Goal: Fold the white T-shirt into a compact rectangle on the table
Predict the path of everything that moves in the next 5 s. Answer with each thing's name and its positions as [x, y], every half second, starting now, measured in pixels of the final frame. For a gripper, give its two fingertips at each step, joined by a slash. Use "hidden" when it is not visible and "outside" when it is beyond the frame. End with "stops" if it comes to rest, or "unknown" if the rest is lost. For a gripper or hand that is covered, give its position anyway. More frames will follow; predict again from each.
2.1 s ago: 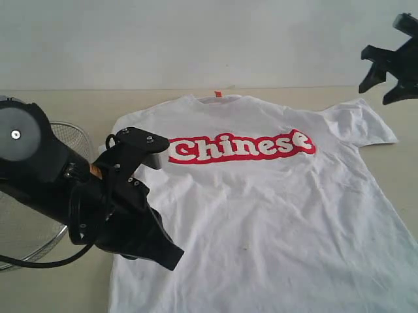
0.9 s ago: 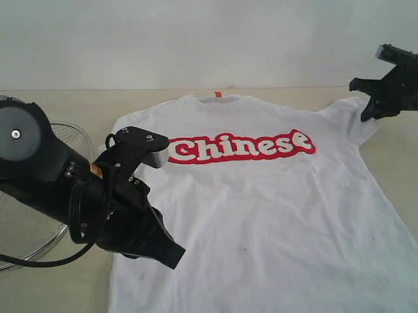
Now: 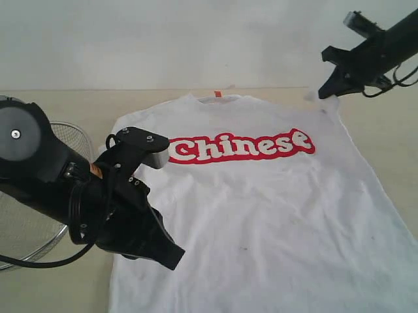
robot's left gripper: [170, 251]/[172, 253] [170, 251]/[172, 253] [170, 251]/[172, 253] [178, 227]/[181, 229] [214, 192]/[216, 193] [234, 141]/[236, 142] [228, 151]/[229, 152] [232, 147]/[234, 148] [220, 175]/[222, 177] [220, 179]/[222, 180] [220, 180]/[222, 181]
robot's right gripper: [319, 95]/[319, 95] [252, 142]/[253, 142] [248, 158]/[269, 161] [249, 117]/[262, 122] [293, 89]/[307, 97] [287, 109]/[306, 123] [283, 103]/[299, 117] [287, 103]/[296, 110] [286, 100]/[298, 109] [296, 93]/[298, 94] [320, 90]/[322, 90]

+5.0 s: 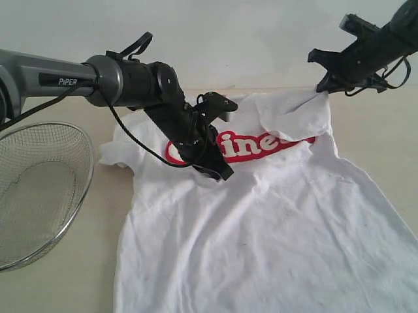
robot's left gripper: [220, 180]/[222, 181] [220, 182]/[222, 183] [212, 190]/[213, 192] [224, 152]/[226, 153] [198, 184]/[199, 185] [198, 161]/[200, 162] [198, 161]/[200, 162] [198, 161]/[200, 162] [197, 162]/[199, 163] [194, 165]/[196, 166] [193, 166]/[194, 167]
robot's right gripper: [319, 89]/[320, 89] [316, 80]/[342, 91] [335, 85]/[347, 90] [372, 178]/[373, 178] [376, 262]/[376, 262] [387, 289]/[388, 289] outside [383, 275]/[383, 275] [409, 303]/[410, 303] outside [392, 256]/[392, 256]

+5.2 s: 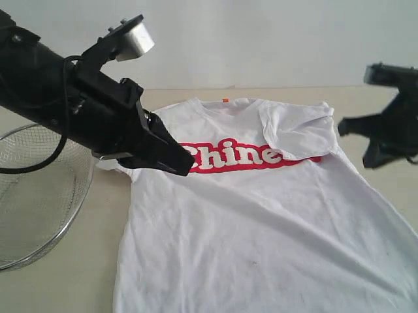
robot's left gripper: [192, 167]/[194, 168] [192, 163]/[194, 164] [192, 157]/[194, 158] [192, 157]/[194, 158] [192, 157]/[194, 158] [192, 157]/[194, 158] [192, 157]/[194, 158] [195, 155]/[197, 156] stops
robot's right gripper: [366, 168]/[367, 168] [321, 113]/[321, 113] [314, 127]/[314, 127] [316, 103]/[317, 103] [319, 119]/[319, 119] [318, 97]/[319, 97] [311, 124]/[311, 124] [312, 117]/[312, 118] [331, 155]/[331, 155] [335, 145]/[335, 145] [325, 151]/[351, 148]

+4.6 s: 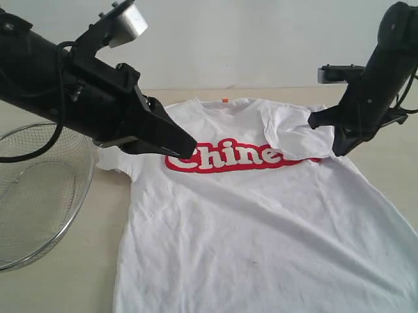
robot's left gripper: [194, 150]/[197, 151] [195, 153]/[197, 154] [195, 153]/[197, 154] [195, 153]/[197, 154] [195, 154]/[197, 155] [195, 154]/[197, 155] [195, 154]/[197, 155] [195, 155]/[197, 155] [192, 151]/[194, 151] [133, 112]/[135, 111] [93, 122]/[96, 121]
robot's right gripper: [335, 153]/[336, 153] [329, 154]/[352, 152] [332, 165]/[355, 161] [352, 166]/[352, 166] [355, 165]/[356, 165] [353, 166]/[353, 166] [347, 170]/[369, 167] [331, 152]/[331, 152] [338, 150]/[338, 149] [317, 127]/[318, 127] [193, 146]/[193, 146]

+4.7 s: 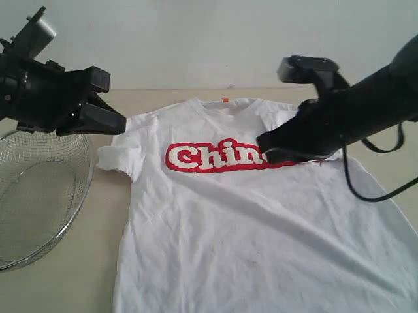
robot's left gripper: [124, 128]/[126, 127] [59, 125]/[62, 124] [24, 127]/[26, 126] [23, 124]/[26, 123] [23, 124]/[26, 123] [23, 124]/[26, 123] [23, 124]/[26, 123] [23, 123]/[25, 122] [39, 135]/[41, 134] [48, 136]/[50, 135] [72, 124]/[74, 122]
robot's right gripper: [267, 158]/[267, 158] [156, 142]/[167, 134] [105, 170]/[121, 152] [110, 178]/[125, 149] [118, 178]/[131, 149] [105, 179]/[118, 149] [120, 156]/[123, 151] [137, 132]/[138, 132] [157, 143]/[157, 142] [178, 150]/[178, 150] [176, 150]/[176, 150]

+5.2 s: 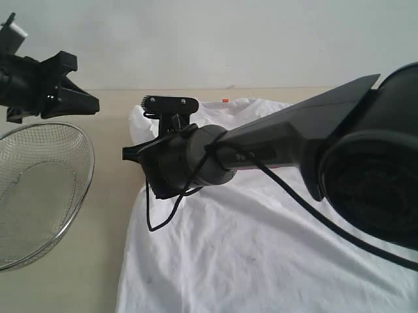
robot's left gripper: [97, 110]/[99, 109] [118, 120]/[132, 108] [120, 119]/[135, 112] [130, 123]/[144, 116] [147, 130]/[153, 127] [148, 119]/[150, 118] [141, 118]/[143, 117] stops
robot's right gripper: [176, 150]/[176, 150] [176, 151]/[176, 151] [176, 151]/[176, 151] [175, 151]/[176, 151] [175, 151]/[176, 151] [174, 133]/[175, 133] [165, 122]/[166, 122] [164, 120]/[190, 118] [93, 126]/[122, 133] [93, 157]/[117, 170] [115, 155]/[138, 169]

